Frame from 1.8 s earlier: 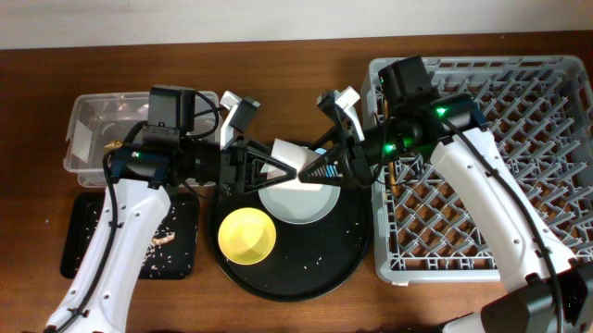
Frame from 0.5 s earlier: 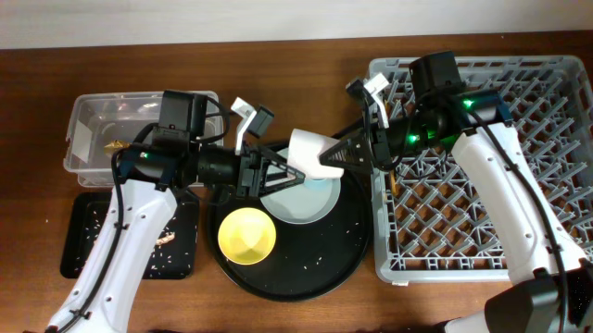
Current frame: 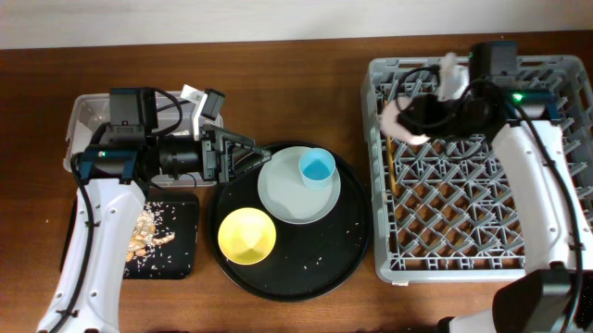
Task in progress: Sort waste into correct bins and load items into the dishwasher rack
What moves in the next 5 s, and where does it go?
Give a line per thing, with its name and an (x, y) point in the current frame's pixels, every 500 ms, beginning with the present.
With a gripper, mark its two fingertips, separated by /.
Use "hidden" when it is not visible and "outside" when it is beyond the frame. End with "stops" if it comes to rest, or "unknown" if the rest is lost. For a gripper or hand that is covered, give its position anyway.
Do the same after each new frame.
pink cup: (404, 121) (431, 119) (420, 126) (418, 128) (418, 128) (418, 128) hidden (418, 128) stops
light blue cup: (317, 168) (317, 168) (317, 168) (317, 168) (317, 168) (296, 152) (261, 124) (296, 138) (329, 140) (452, 162) (431, 164)
robot's left gripper: (255, 143)/(269, 154) (228, 145)/(259, 151) (229, 141)/(260, 146) (286, 157)/(303, 155) (300, 169)/(307, 169) (287, 140)/(287, 140) (254, 126)/(254, 126) (278, 136)/(279, 136) (256, 143)/(273, 139) stops
robot's right gripper: (401, 120)/(420, 123) (424, 116)/(444, 121) (410, 105)/(453, 113) (410, 105)/(452, 113) (410, 105)/(452, 113) (410, 105)/(452, 113) (325, 157)/(319, 137) (306, 158)/(299, 142) (340, 136)/(340, 123) (445, 157)/(469, 160) (425, 158)/(447, 160)

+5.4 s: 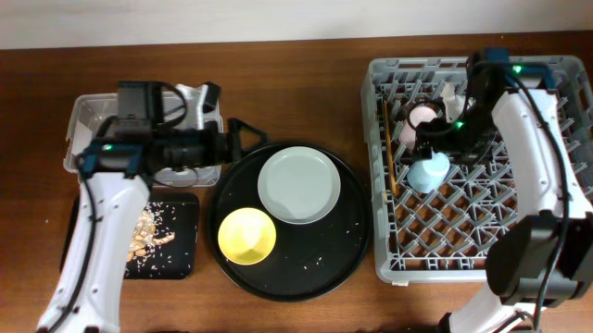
yellow bowl: (246, 236) (246, 236) (246, 236) (246, 236) (246, 234) (246, 232) (246, 229) (244, 225) (425, 102) (450, 86) (484, 104)
robot's left gripper: (241, 145)/(268, 138) (114, 172)/(155, 146) stops
robot's right gripper: (413, 158)/(451, 161) (222, 250)/(245, 220) (226, 254)/(235, 242) (223, 261)/(232, 248) (227, 267)/(236, 254) (231, 261)/(241, 246) (235, 260)/(241, 251) (232, 252)/(232, 252) (408, 92)/(408, 92) (457, 83)/(457, 83) (478, 114)/(479, 116)

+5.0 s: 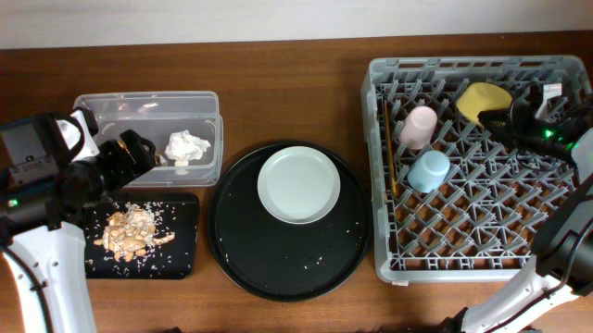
pale grey plate: (298, 185) (298, 185) (298, 185) (298, 185) (298, 185) (298, 185) (298, 185) (298, 185) (298, 185) (340, 178) (448, 162)
robot's right gripper: (478, 114)/(479, 116) (519, 108)/(524, 110) (486, 103)/(486, 103) (406, 116)/(408, 116) (317, 167)/(356, 159) (322, 186)/(340, 185) (327, 186)/(342, 186) (330, 186)/(340, 185) (337, 185)/(337, 185) (348, 163)/(348, 163) (487, 120)/(488, 120)

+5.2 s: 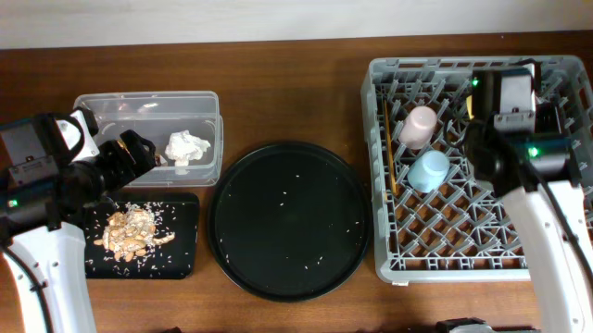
pale grey plate: (491, 155) (481, 145) (476, 138) stops
robot's right gripper: (543, 122)/(544, 122) (494, 118)/(495, 118) (432, 126)/(462, 111) (340, 132)/(384, 123) (342, 127)/(387, 118) (470, 182)/(542, 161) (440, 197)/(495, 193) (419, 195)/(467, 192) (419, 201)/(468, 200) stops

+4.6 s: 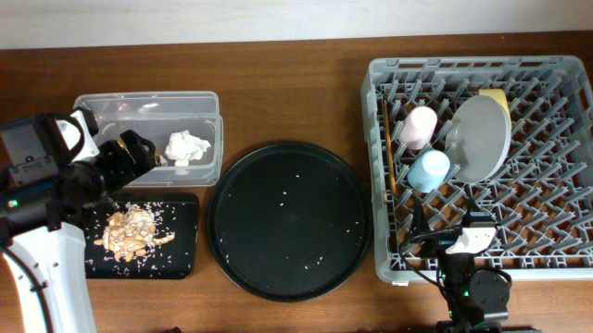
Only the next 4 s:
robot's left gripper: (112, 173)/(153, 146) (112, 173)/(153, 146) (151, 222)/(203, 217) (167, 185)/(215, 195) (166, 214)/(210, 212) (154, 209)/(205, 213) (146, 211)/(198, 211) stops

